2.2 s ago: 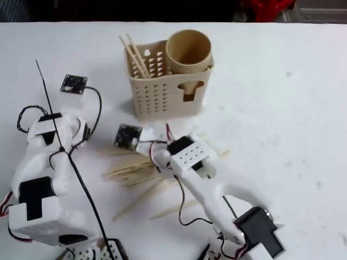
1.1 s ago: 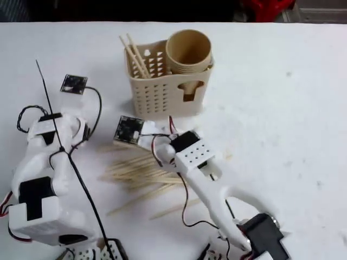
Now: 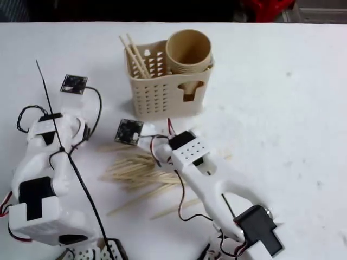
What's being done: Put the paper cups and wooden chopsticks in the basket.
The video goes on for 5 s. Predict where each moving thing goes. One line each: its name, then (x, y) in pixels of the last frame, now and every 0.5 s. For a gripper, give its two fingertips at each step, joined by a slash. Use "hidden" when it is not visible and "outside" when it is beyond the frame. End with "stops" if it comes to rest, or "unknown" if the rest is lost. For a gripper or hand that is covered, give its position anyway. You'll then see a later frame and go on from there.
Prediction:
beige perforated basket: (168, 80) (168, 80) (168, 80) (168, 80) (168, 80) (168, 80) (168, 80) (169, 81) (170, 85) (171, 87) (170, 84)
stack of brown paper cups: (189, 56) (189, 56) (189, 56) (189, 56) (189, 56) (189, 56) (189, 56) (190, 58) (193, 67) (195, 72) (192, 64)
wooden chopstick: (158, 146) (158, 146) (159, 143) (165, 108) (162, 50) (162, 33) (153, 30) (147, 33) (140, 38) (140, 40) (143, 45)
wooden chopstick: (156, 148) (156, 147) (158, 142) (160, 101) (156, 40) (158, 29) (152, 29) (150, 38) (156, 64) (161, 74) hidden
right gripper: (162, 148)/(157, 159) (160, 152)/(157, 157) (162, 142)/(158, 147) (166, 107)/(162, 112) (165, 50)/(160, 54) (162, 31)/(156, 34) (154, 27)/(148, 30) (149, 31)/(143, 34) (144, 40)/(138, 43) (144, 42)/(138, 45) (146, 45)/(140, 48)

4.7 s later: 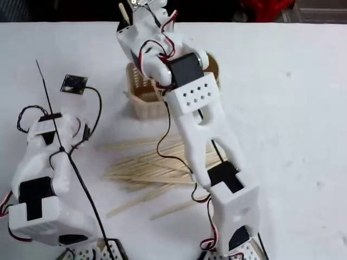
beige perforated basket: (172, 88) (169, 81) (169, 80) (169, 80) (169, 80) (169, 81) (170, 82) (184, 76) (196, 77) (204, 82) (204, 81)
stack of brown paper cups: (196, 74) (190, 58) (189, 56) (189, 56) (189, 57) (190, 58) (190, 60) (212, 61) (224, 64) (228, 66) (228, 62)
wooden chopstick: (140, 41) (145, 48) (147, 54) (154, 58) (160, 61) (162, 63) (164, 64) (184, 61) (197, 62) (200, 69) (199, 65)
wooden chopstick: (163, 79) hidden hidden hidden hidden hidden hidden (171, 70) stops
left gripper: (75, 135)/(82, 136) (75, 135)/(82, 136) (75, 135)/(82, 136) (75, 135)/(82, 136) (75, 135)/(82, 136) (75, 135)/(82, 136) (75, 135)/(82, 136) (75, 135)/(82, 136) (75, 135)/(82, 136) (78, 120)/(89, 121) (91, 88)/(107, 88)
right gripper: (144, 43)/(138, 46) (147, 45)/(140, 49) (153, 52)/(138, 57) (185, 53)/(168, 57) (210, 54)/(193, 58) (210, 57)/(193, 59) (209, 61)/(193, 61) (232, 61)/(219, 61) (246, 63)/(233, 62) (248, 62)/(233, 61) (243, 59)/(227, 58)

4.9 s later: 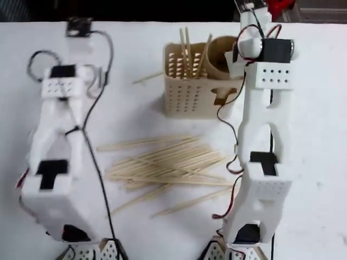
wooden chopstick: (171, 70) (171, 70) (165, 70) (148, 70) (131, 70) (105, 76) (84, 98) (85, 123) (86, 127) stops
left gripper: (86, 89)/(102, 89) (111, 84)/(126, 84) (124, 81)/(138, 82) (121, 83)/(132, 85) (118, 85)/(125, 87) (101, 92)/(106, 94) (69, 118)/(74, 121) (56, 149)/(62, 153) (56, 140)/(65, 145) (67, 118)/(78, 124) (83, 118)/(95, 125)
right gripper: (244, 60)/(228, 58) (241, 58)/(223, 57) (240, 63)/(220, 64) (240, 80)/(221, 82) (241, 96)/(223, 101) (239, 122)/(222, 128) (231, 156)/(216, 162) (223, 173)/(210, 179) (224, 175)/(211, 181) (225, 179)/(212, 185) (223, 183)/(211, 190)

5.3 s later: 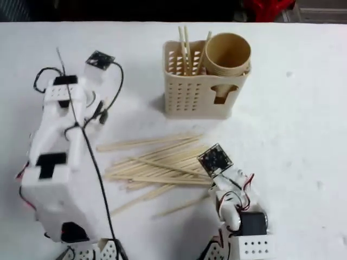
wooden chopstick: (86, 127) (99, 101) (112, 75) (128, 54) (158, 51) (187, 49) (194, 52) (196, 57) (197, 61) stops
left gripper: (91, 115)/(102, 121) (101, 93)/(111, 97) (111, 70)/(119, 73) (125, 50)/(132, 53) (152, 45)/(160, 48) (180, 40)/(189, 43) (160, 62)/(171, 66) (128, 92)/(141, 95) (105, 119)/(119, 124) (117, 139)/(127, 148) (124, 143)/(131, 151)

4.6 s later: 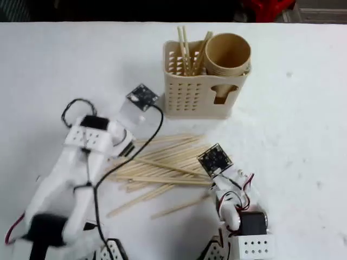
wooden chopstick: (144, 142) (142, 141) (140, 140) (138, 127) (135, 111) (139, 92) (167, 62) (191, 38) (198, 39) (183, 55) (176, 57)
wooden chopstick: (145, 144) (143, 144) (140, 144) (138, 145) (137, 146) stops
left gripper: (119, 144)/(129, 153) (125, 143)/(132, 151) (131, 143)/(134, 148) (128, 131)/(132, 136) (124, 117)/(128, 121) (128, 98)/(132, 102) (163, 60)/(168, 64) (193, 30)/(198, 34) (191, 29)/(209, 30) (162, 41)/(178, 46) (138, 104)/(149, 112)

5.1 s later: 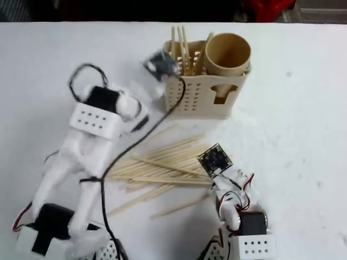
wooden chopstick: (174, 57) (175, 56) (177, 50) stops
wooden chopstick: (135, 147) (135, 147) (134, 144) (133, 146) (121, 143) (112, 110) (133, 71) (169, 41) (197, 42) (196, 52) (197, 53)
left gripper: (133, 116)/(144, 126) (140, 136)/(149, 146) (141, 130)/(149, 139) (138, 140)/(142, 145) (125, 138)/(129, 142) (113, 106)/(118, 109) (133, 65)/(139, 68) (171, 30)/(178, 33) (182, 23)/(198, 20) (160, 34)/(176, 32) (91, 88)/(106, 90)

